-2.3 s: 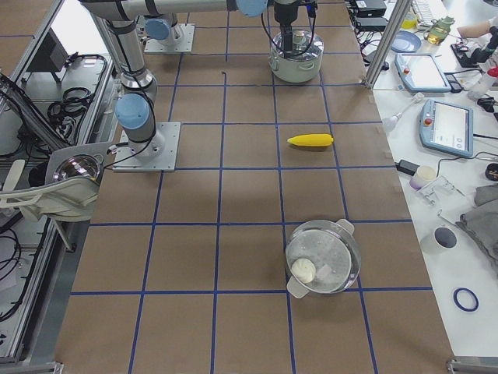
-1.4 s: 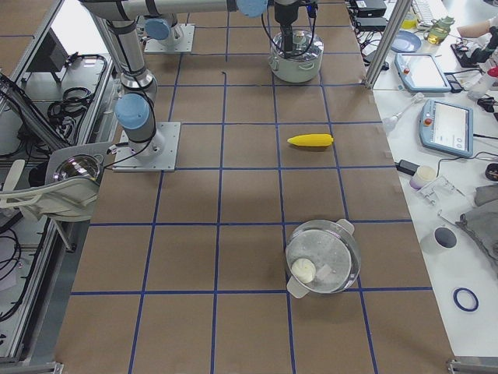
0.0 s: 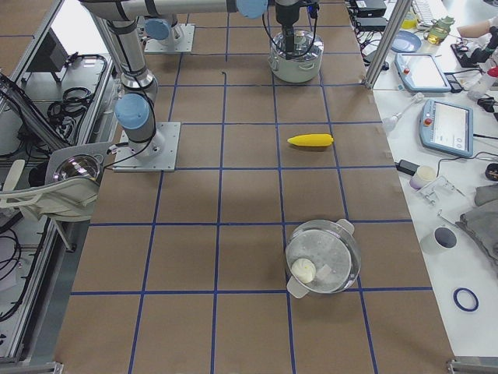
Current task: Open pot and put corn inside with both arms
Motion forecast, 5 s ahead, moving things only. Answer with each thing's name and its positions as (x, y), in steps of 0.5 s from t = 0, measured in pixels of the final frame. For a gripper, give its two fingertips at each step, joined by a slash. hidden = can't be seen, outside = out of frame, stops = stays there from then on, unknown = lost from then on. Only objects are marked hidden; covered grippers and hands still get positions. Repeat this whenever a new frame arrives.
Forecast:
right gripper: (289, 58)/(289, 51) (289, 58)/(289, 51) (289, 58)/(289, 51) (289, 58)/(289, 51) (289, 58)/(289, 51) (289, 58)/(289, 51) (294, 64)/(293, 57) (299, 71)/(298, 63) (307, 90)/(306, 82) (317, 118)/(316, 110) (323, 141)/(323, 132)

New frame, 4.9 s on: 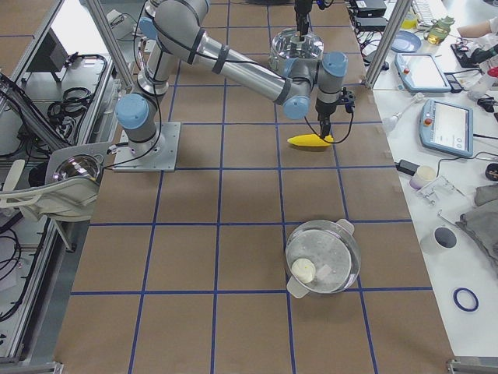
yellow corn cob: (310, 140) (310, 140) (311, 139) (312, 137) (314, 135) (310, 99) (307, 63) (303, 33) (299, 38) (295, 43) (294, 48)
glass pot lid: (297, 44) (299, 42) (294, 32) (289, 21) (284, 10) (280, 16) (275, 22) (272, 26) stops
left gripper: (302, 41)/(301, 35) (303, 37)/(302, 33) (298, 27)/(298, 24) (292, 16)/(292, 13) (286, 5)/(286, 2) (282, 11)/(281, 8) (277, 17)/(277, 13) (273, 22)/(273, 18) outside outside outside
right gripper: (324, 139)/(324, 130) (320, 146)/(320, 137) (320, 145)/(319, 137) (320, 142)/(319, 135) (320, 140)/(319, 133) (315, 104)/(315, 97) (311, 68)/(310, 61) (307, 37)/(306, 31) (303, 43)/(303, 37) (299, 48)/(299, 42) (298, 53)/(298, 47)

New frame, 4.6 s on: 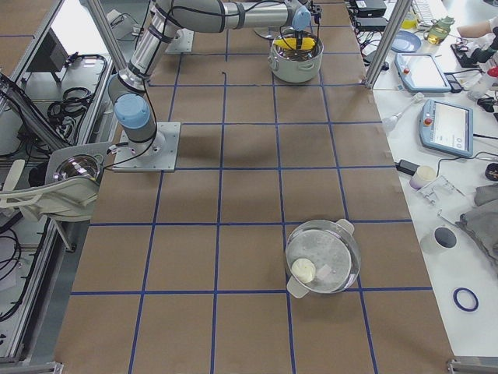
yellow corn cob: (295, 44) (294, 48) (296, 51) stops
right gripper: (299, 49)/(299, 43) (297, 54)/(297, 48) (299, 53)/(299, 46) (302, 51)/(302, 44) (307, 51)/(306, 44) (305, 52)/(303, 45) (291, 56)/(290, 49) (286, 59)/(286, 51) stops

